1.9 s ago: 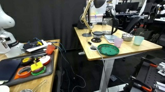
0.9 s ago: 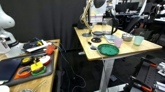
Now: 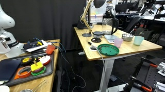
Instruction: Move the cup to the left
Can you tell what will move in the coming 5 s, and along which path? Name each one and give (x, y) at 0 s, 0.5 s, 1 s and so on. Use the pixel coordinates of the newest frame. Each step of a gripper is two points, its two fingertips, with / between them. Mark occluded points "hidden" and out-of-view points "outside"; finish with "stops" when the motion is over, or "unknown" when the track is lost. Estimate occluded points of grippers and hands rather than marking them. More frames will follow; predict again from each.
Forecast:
gripper: (141, 13)/(134, 7) (141, 13)/(134, 7) (141, 13)/(134, 7) (140, 13)/(133, 7) (135, 14)/(127, 10) (134, 22)/(124, 19) (134, 22)/(124, 18) (133, 25)/(123, 23) (133, 34)/(122, 34) (133, 36)/(122, 37) (132, 36)/(122, 37)

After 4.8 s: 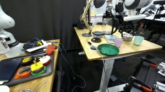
pink plastic cup: (118, 42) (118, 42) (118, 42) (118, 42) (118, 42) (118, 41) (117, 41) (114, 36) (108, 28) (106, 25) (105, 25)
gripper: (133, 36)/(122, 37) (131, 36)/(121, 38) (131, 38)/(121, 39) (127, 39)/(121, 40) (123, 41)/(122, 41) (122, 40)/(122, 40) (121, 39)/(121, 40) (118, 34)/(117, 34) (112, 27)/(112, 27) (110, 24)/(109, 24) (109, 24)/(109, 24)

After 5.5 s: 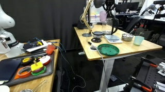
pink plastic cup: (103, 16) (103, 15) (102, 19) (103, 24) (102, 27) (101, 30) (102, 31) (103, 31) (102, 29) (102, 29) (104, 31)
gripper: (107, 15)/(107, 15) (106, 14)/(106, 14) (106, 18)/(105, 18) (106, 24)/(106, 24) (105, 27)/(104, 27) (105, 29)/(104, 29) (106, 30)/(105, 30) (107, 31)/(106, 31) (105, 28)/(104, 28) (106, 29)/(106, 29) (107, 30)/(107, 29)

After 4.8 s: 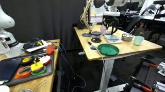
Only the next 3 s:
pink plastic cup: (103, 31) (104, 31) (103, 32) (103, 33) (103, 34) (103, 35) (103, 36)
gripper: (107, 30)/(106, 30) (107, 30)/(107, 30) (106, 31)/(106, 31) (107, 32)/(106, 32) (107, 33)/(107, 33) (107, 33)/(105, 33) (109, 32)/(103, 33)

